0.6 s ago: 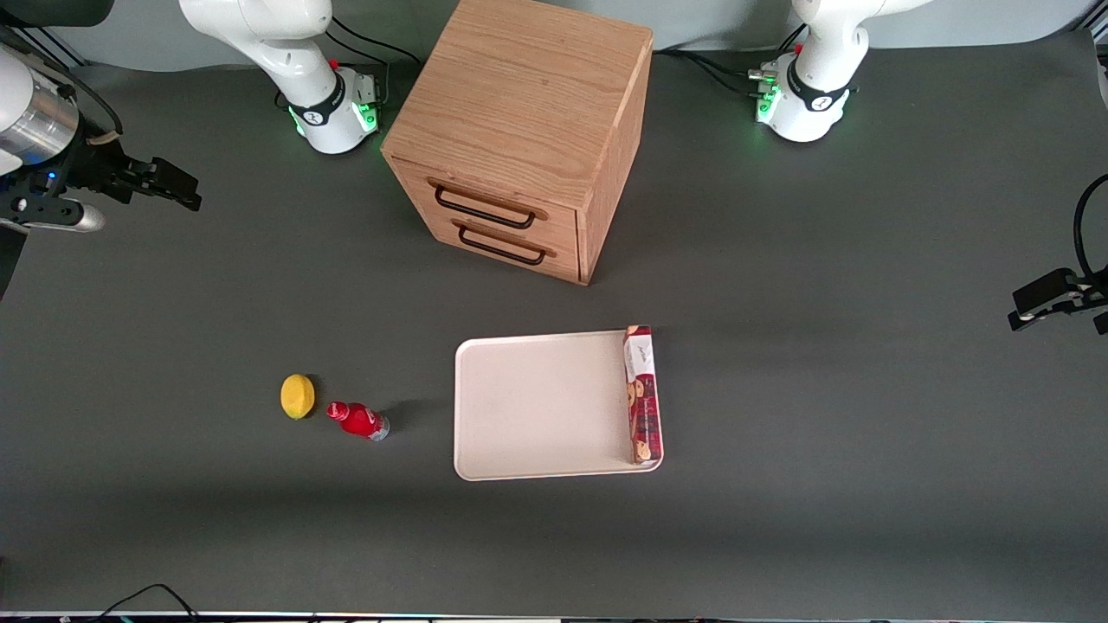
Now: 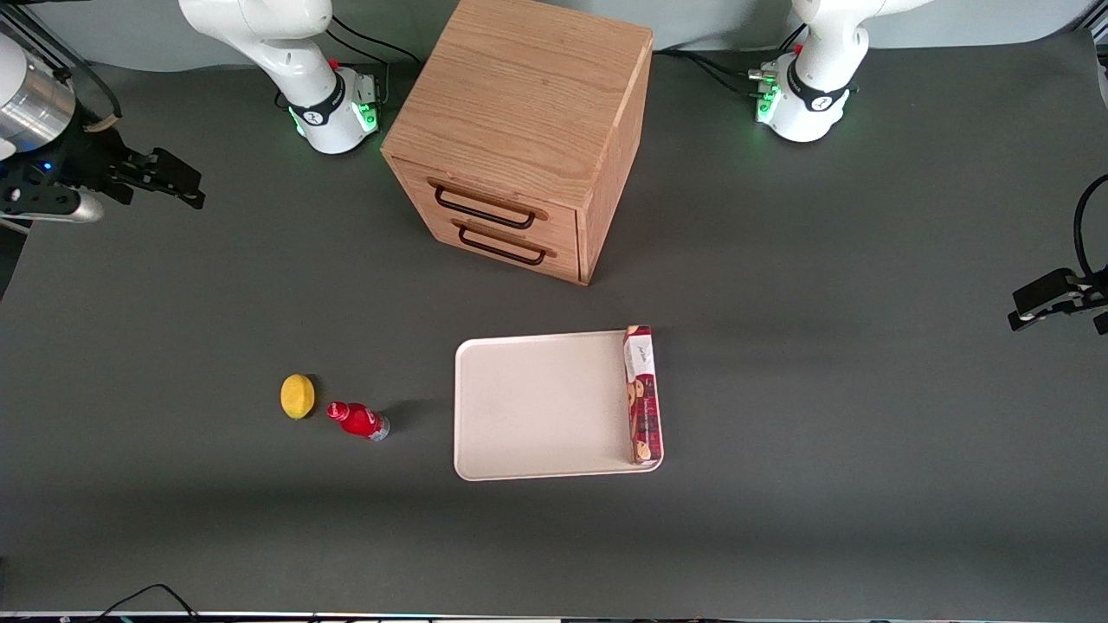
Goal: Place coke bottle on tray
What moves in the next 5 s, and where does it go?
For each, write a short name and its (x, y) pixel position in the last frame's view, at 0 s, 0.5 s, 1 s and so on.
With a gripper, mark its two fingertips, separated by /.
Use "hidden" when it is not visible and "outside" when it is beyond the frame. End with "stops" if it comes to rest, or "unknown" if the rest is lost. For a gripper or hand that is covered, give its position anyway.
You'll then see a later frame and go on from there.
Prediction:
red coke bottle: (358, 421) (358, 421) (358, 421) (358, 421) (354, 410) (348, 396) (406, 385) (468, 380) (481, 388) stops
gripper: (137, 200)/(202, 204) (233, 317)/(296, 312) (302, 401)/(357, 397) (321, 413)/(365, 410) (337, 412)/(354, 411) (320, 389)/(340, 387) (372, 334)/(393, 335) (449, 365)/(467, 368) (465, 370)/(481, 375) (432, 361)/(483, 374) (243, 246)/(317, 254)

